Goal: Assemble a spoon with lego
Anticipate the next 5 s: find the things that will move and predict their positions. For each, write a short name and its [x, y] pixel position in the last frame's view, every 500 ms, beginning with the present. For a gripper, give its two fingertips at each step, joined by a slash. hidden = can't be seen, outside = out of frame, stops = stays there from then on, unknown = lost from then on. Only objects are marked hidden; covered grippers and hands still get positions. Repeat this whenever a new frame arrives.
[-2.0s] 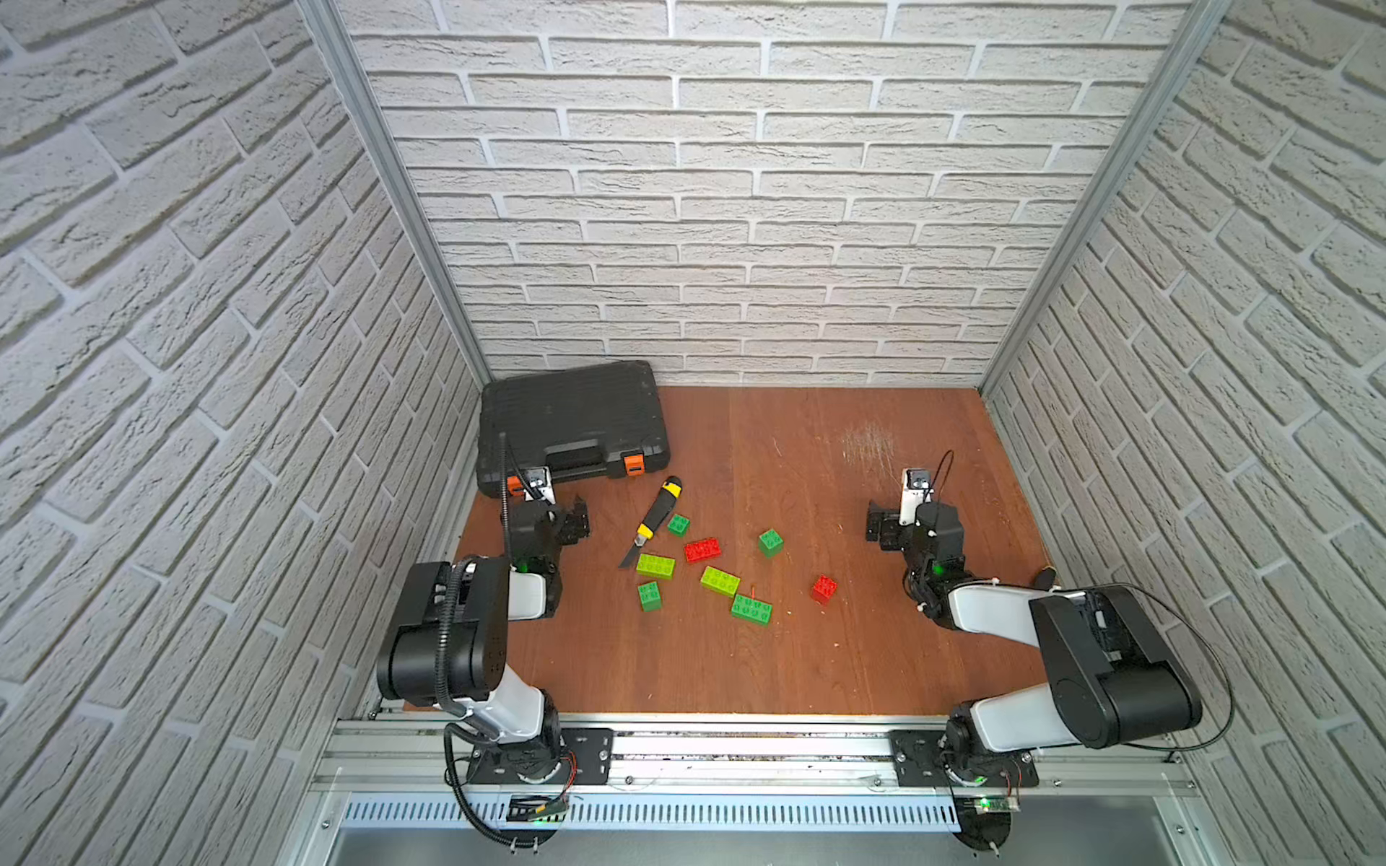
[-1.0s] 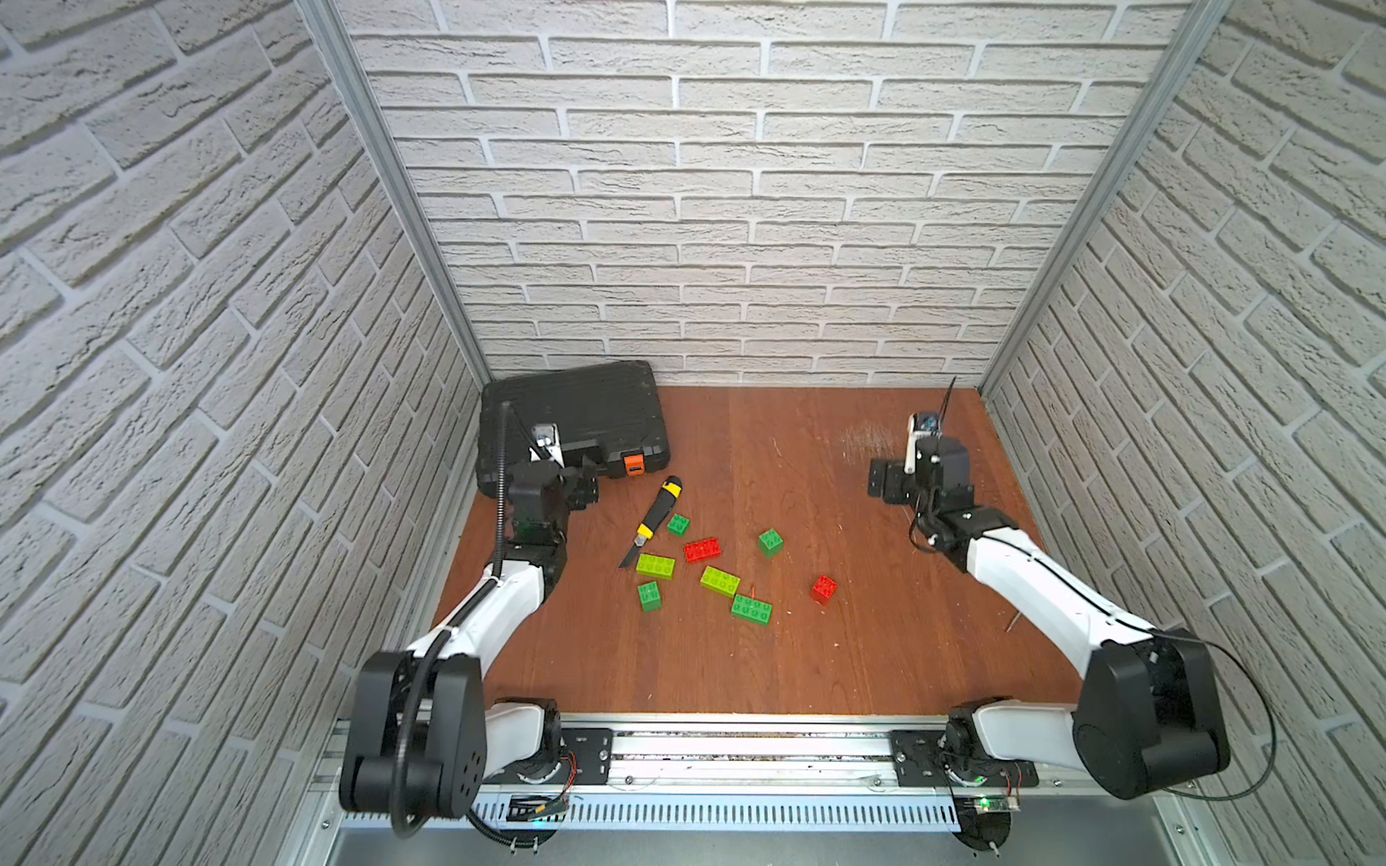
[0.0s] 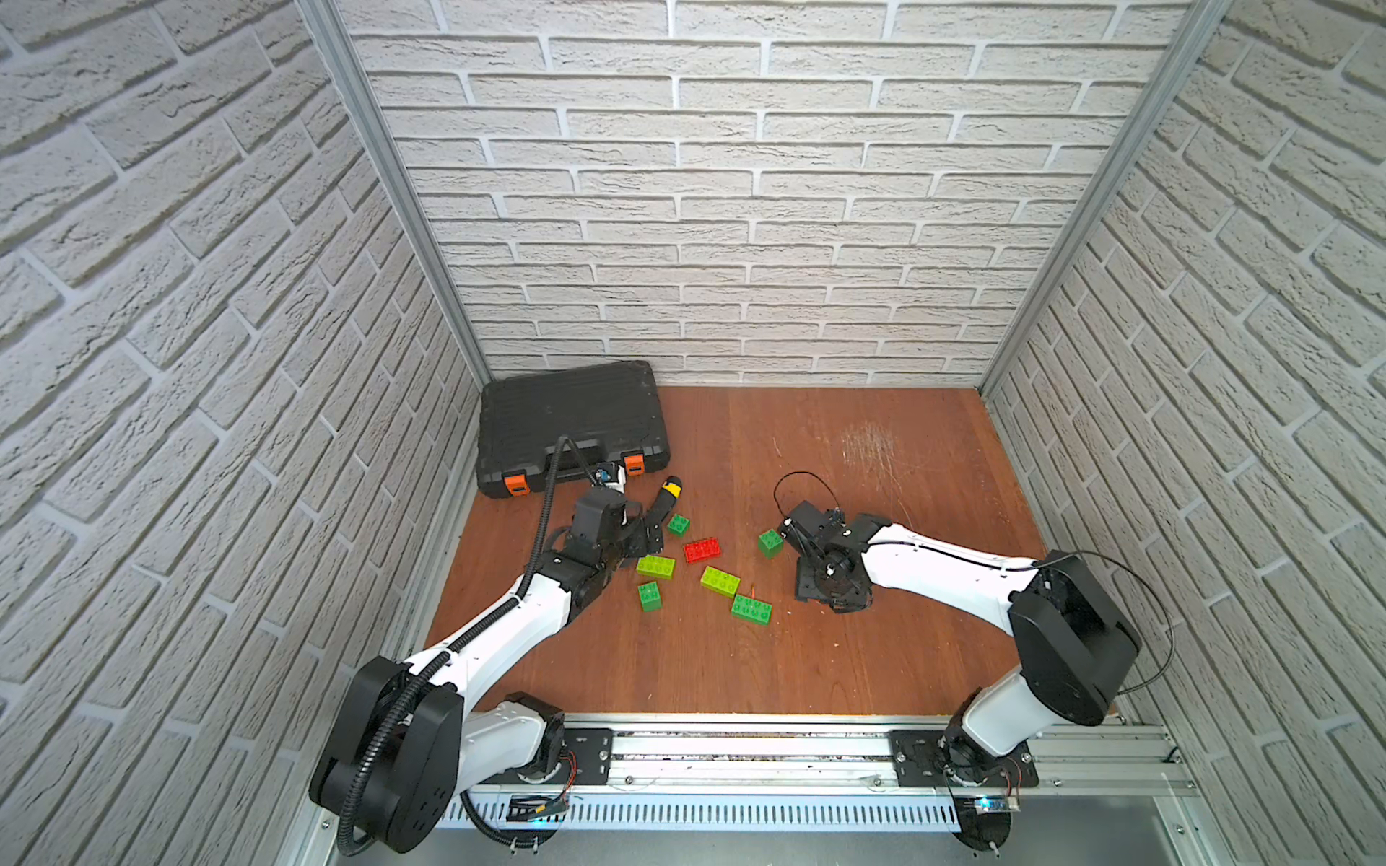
robot's right gripper: [805, 590]/[842, 595] [801, 589]/[828, 592] [803, 574]/[821, 574] [762, 503]/[780, 502] [749, 515]/[765, 513] [752, 516]/[768, 515] [748, 516]/[772, 516] [753, 521]/[783, 517] [753, 539]/[778, 532] [764, 548]/[780, 542] [754, 512]/[771, 510]

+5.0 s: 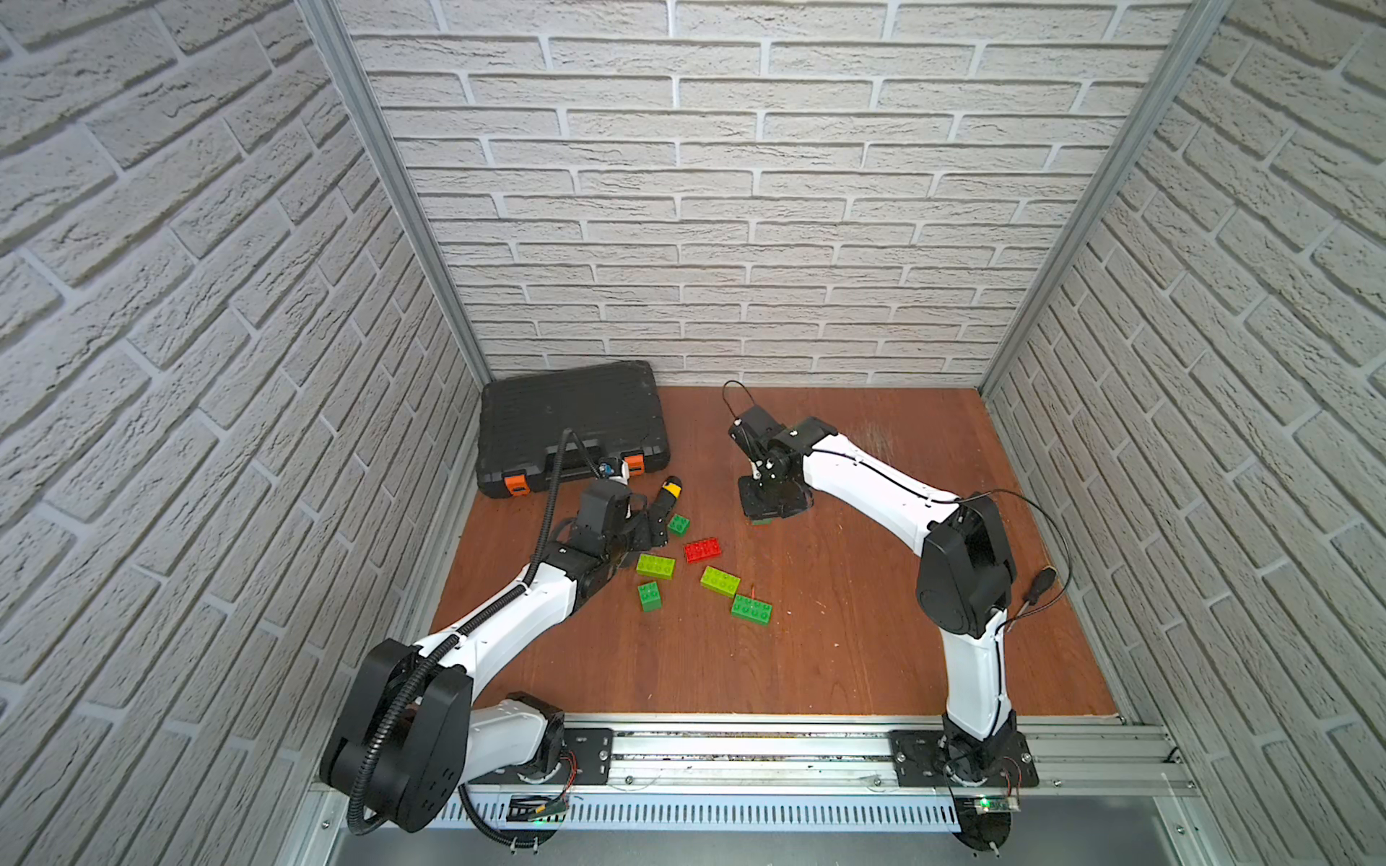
robot's right gripper: [754, 512]/[771, 510] [752, 502]/[769, 501] [752, 502]/[769, 501] [753, 503]/[769, 502] [750, 503]/[767, 503] [750, 502]/[767, 502] [750, 507]/[766, 506] [752, 508]/[769, 507] [753, 519]/[775, 519] [751, 529]/[784, 528] [732, 593]/[787, 588]

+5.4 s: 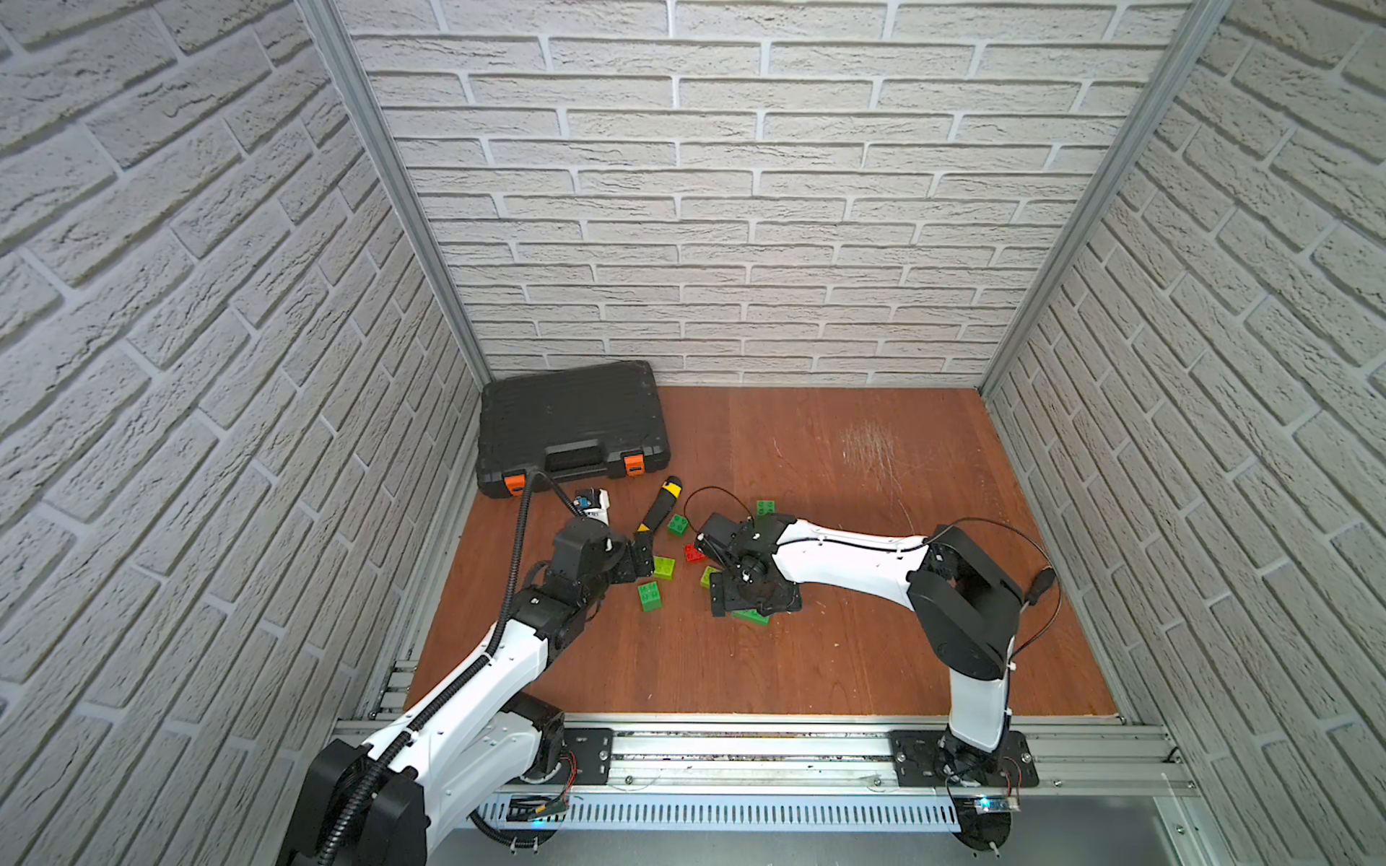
long green lego brick: [751, 611] [751, 611] [751, 611] [751, 611] hidden hidden [769, 511] stops
robot's left gripper: [598, 541]/[649, 535] [597, 543]/[648, 538] [598, 543]/[649, 538] [597, 544]/[649, 539] [604, 544]/[655, 541] [627, 526]/[676, 528] [637, 524]/[684, 527] [637, 523]/[684, 525] [635, 521]/[682, 524] stops
robot's right gripper: [723, 606]/[777, 603] [739, 612]/[792, 607] [740, 615]/[786, 609] [740, 614]/[778, 606] [745, 613]/[780, 604] [754, 498]/[790, 499] [752, 511]/[786, 510] stops

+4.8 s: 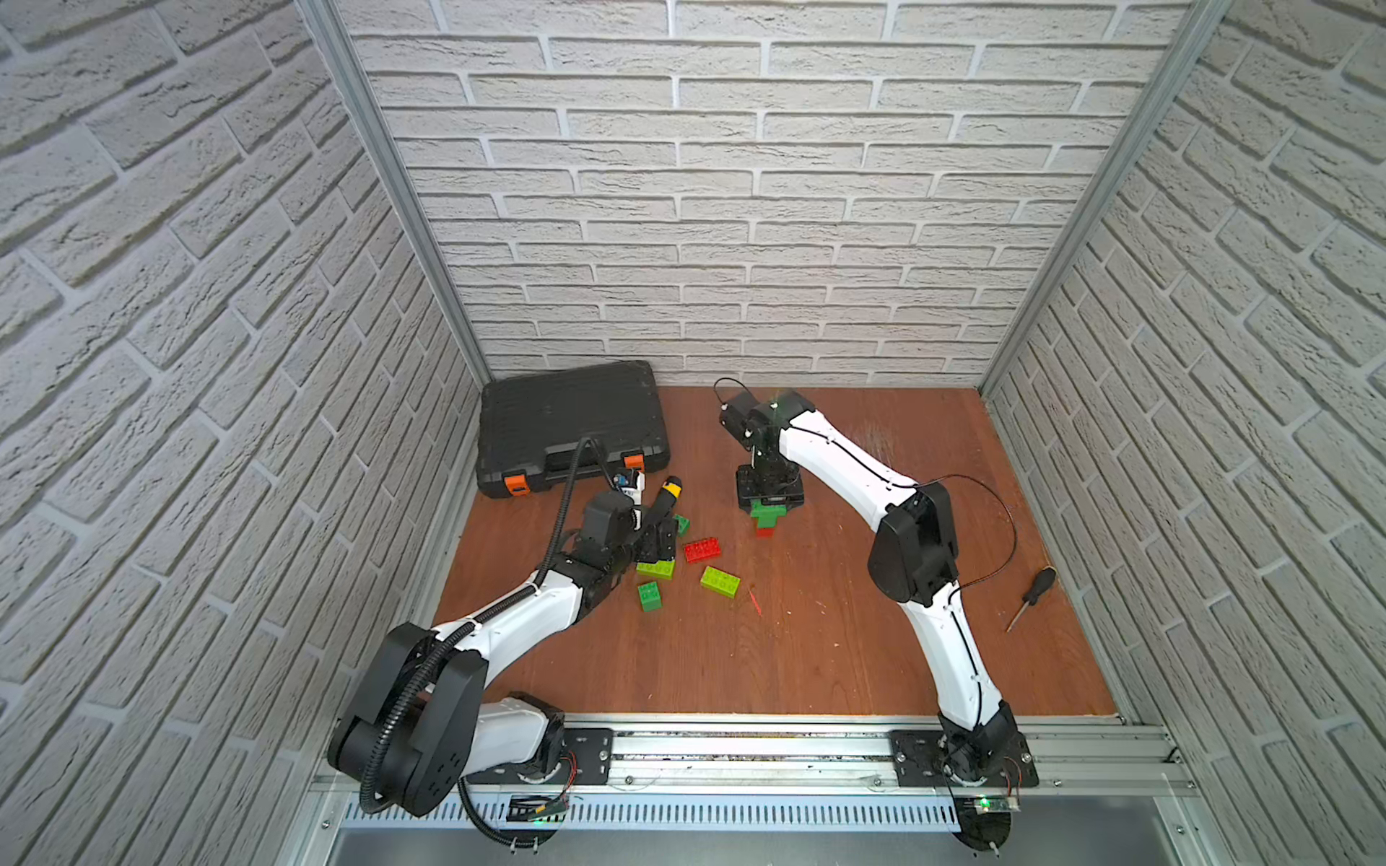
robot's right gripper: [751, 510]/[785, 508] [745, 511]/[790, 508] [740, 513]/[786, 510] [739, 515]/[785, 513] [741, 510]/[787, 510] [747, 509]/[795, 508] [735, 493]/[783, 495] [723, 491]/[770, 492] [733, 496]/[780, 496] stops

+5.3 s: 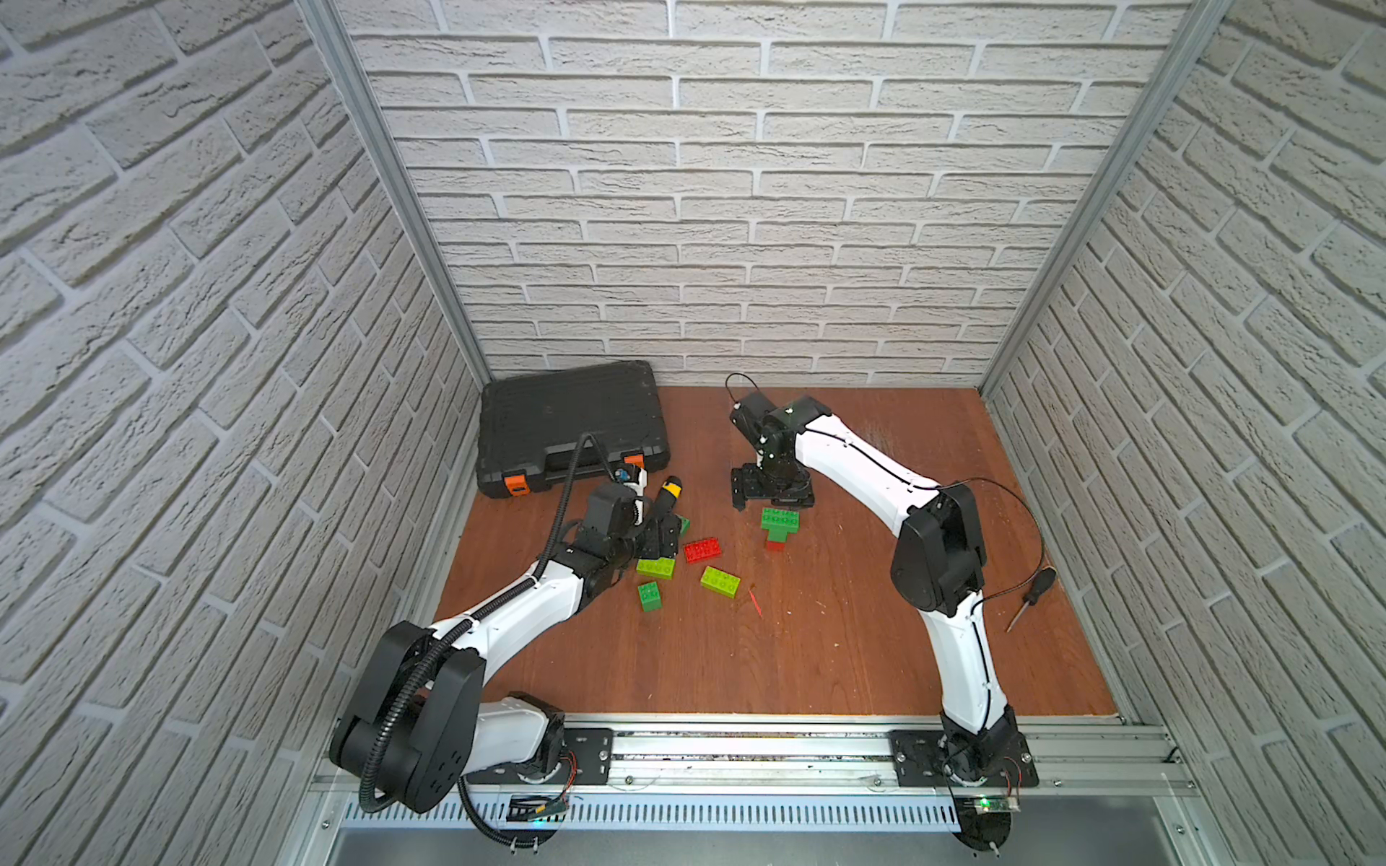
long lime lego brick: [719, 580] [719, 580] hidden hidden hidden hidden hidden hidden [793, 511] stops
robot's left gripper: [629, 521]/[678, 523] [628, 519]/[676, 520] [600, 511]/[646, 501] [589, 542]/[635, 529] [589, 545]/[635, 532] [590, 546]/[636, 532] [590, 547]/[636, 532] [608, 540]/[653, 528] [686, 508]/[730, 503] [706, 518]/[747, 512] [712, 517]/[753, 511]
robot's right gripper: [743, 506]/[791, 507] [741, 492]/[789, 492] [708, 557]/[737, 521] [701, 587]/[718, 551] [703, 586]/[716, 558] [707, 585]/[717, 562] [710, 589]/[717, 574] [726, 553]/[732, 535] [788, 521]/[792, 504] stops

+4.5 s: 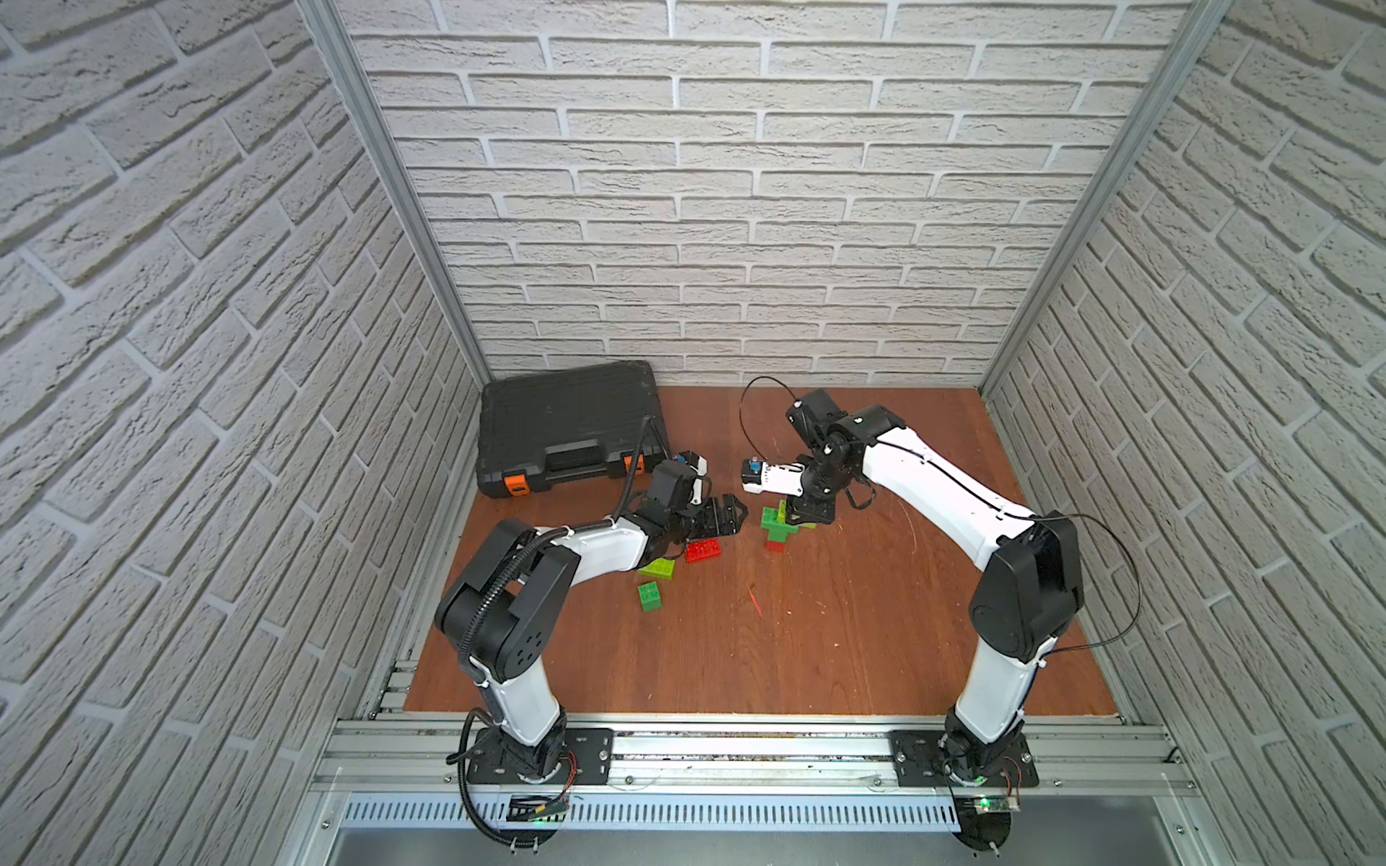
robot's left gripper: [706, 518]/[747, 512] [712, 517]/[753, 511] [714, 519]/[754, 513] [715, 520]/[755, 514] [718, 519]/[758, 513] [719, 518]/[759, 512] [718, 520]/[757, 514] [714, 520]/[755, 514] [690, 510]/[732, 507] [681, 526]/[715, 538] [696, 532]/[719, 558]
robot's right gripper: [790, 521]/[792, 505] [789, 521]/[790, 506] [787, 522]/[789, 507] [786, 521]/[787, 507] [785, 522]/[787, 508] [785, 524]/[787, 509] [784, 525]/[786, 509] [788, 539]/[793, 511] [790, 525]/[797, 491] [805, 528]/[813, 490] [824, 515]/[836, 477]

